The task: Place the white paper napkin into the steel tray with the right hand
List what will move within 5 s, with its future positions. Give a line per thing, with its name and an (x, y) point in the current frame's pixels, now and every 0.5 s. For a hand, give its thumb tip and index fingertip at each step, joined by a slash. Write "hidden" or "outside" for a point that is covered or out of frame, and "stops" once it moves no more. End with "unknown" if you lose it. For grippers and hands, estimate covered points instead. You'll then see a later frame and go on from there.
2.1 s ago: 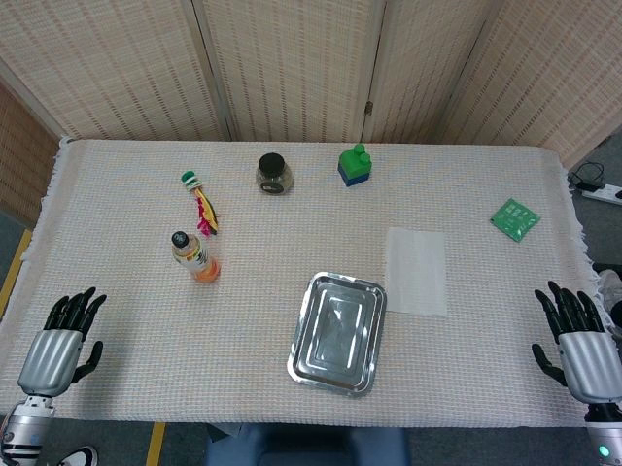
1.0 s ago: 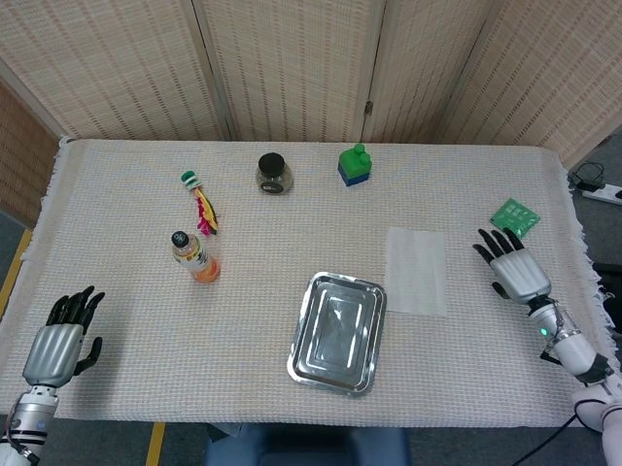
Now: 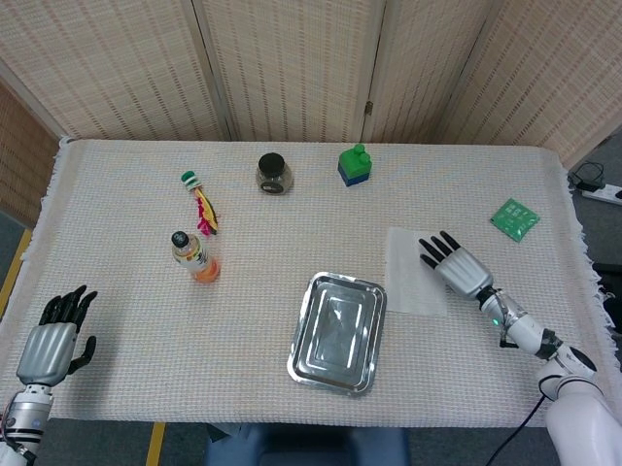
white paper napkin: (416, 271) (417, 271) (421, 271) (431, 276) (428, 274) (427, 272) (423, 267) (416, 262) (392, 275) (359, 318) (350, 335)
right robot hand: (445, 280)/(421, 255) (438, 279)/(413, 260) (439, 279)/(418, 260) (439, 277)/(424, 262) (439, 275)/(433, 265) (438, 275)/(432, 266) (434, 272)/(426, 260) (423, 260)/(410, 235) (408, 271)/(391, 246) (378, 306)/(358, 287) (364, 323)/(343, 308)

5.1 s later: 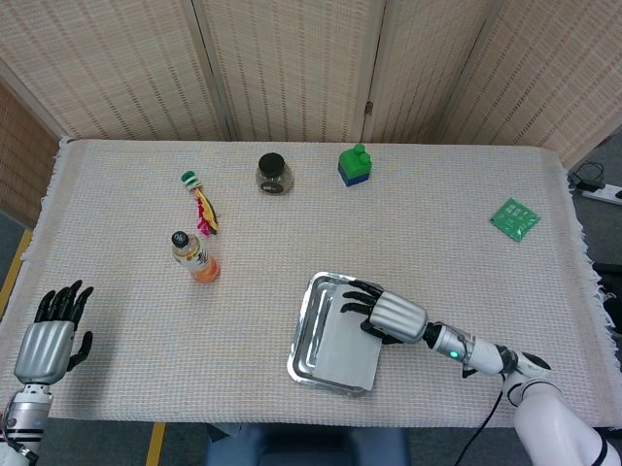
white paper napkin: (350, 337) (346, 336) (349, 333) (354, 337) (350, 339) (343, 333) (339, 332) (339, 334) stops
left robot hand: (88, 333)/(92, 287) (85, 330)/(91, 287) (78, 327)/(91, 287) (80, 327)/(94, 287) (82, 328)/(95, 288) (82, 329)/(96, 288) (83, 330)/(97, 288) (83, 330)/(97, 289) (83, 331)/(97, 289) (83, 332)/(98, 289) (91, 332)/(107, 290)
right robot hand: (362, 325)/(341, 311) (358, 325)/(335, 309) (361, 322)/(331, 298) (364, 323)/(330, 311) (360, 327)/(328, 315) (348, 319)/(319, 303) (346, 316)/(319, 301) (349, 319)/(324, 305) (350, 320)/(324, 304) (356, 318)/(328, 300) (406, 354)/(364, 323)

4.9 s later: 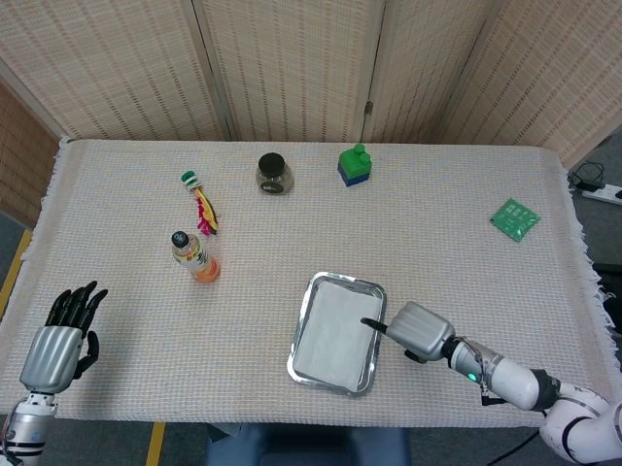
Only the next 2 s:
right robot hand: (405, 352)/(362, 320) (410, 358)/(374, 332) (407, 352)/(374, 327) (402, 347)/(369, 321) (402, 345)/(367, 317)

